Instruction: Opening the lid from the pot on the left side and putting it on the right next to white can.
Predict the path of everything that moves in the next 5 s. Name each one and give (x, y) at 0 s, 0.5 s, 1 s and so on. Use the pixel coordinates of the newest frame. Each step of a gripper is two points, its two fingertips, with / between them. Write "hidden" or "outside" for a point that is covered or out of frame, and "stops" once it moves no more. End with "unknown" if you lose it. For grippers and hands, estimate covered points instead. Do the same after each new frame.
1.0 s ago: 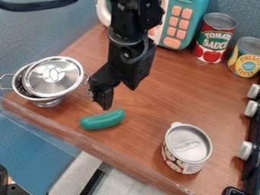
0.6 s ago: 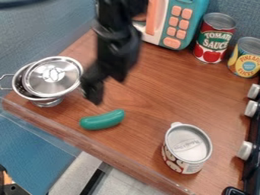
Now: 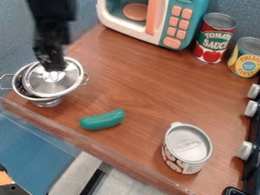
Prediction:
silver metal lid: (53, 77) (53, 77) (52, 76) (50, 76) (49, 76) (102, 66) (174, 76) (187, 91) (193, 104) (190, 109) (188, 110)
black robot gripper: (54, 71)/(58, 63) (58, 77)/(54, 68) (58, 78)/(54, 70) (55, 76)/(53, 70) (53, 74)/(52, 70) (104, 67)/(104, 62) (175, 77)/(176, 72) (189, 93)/(189, 88) (195, 107)/(195, 102) (190, 112)/(191, 108) (187, 116)/(189, 105)

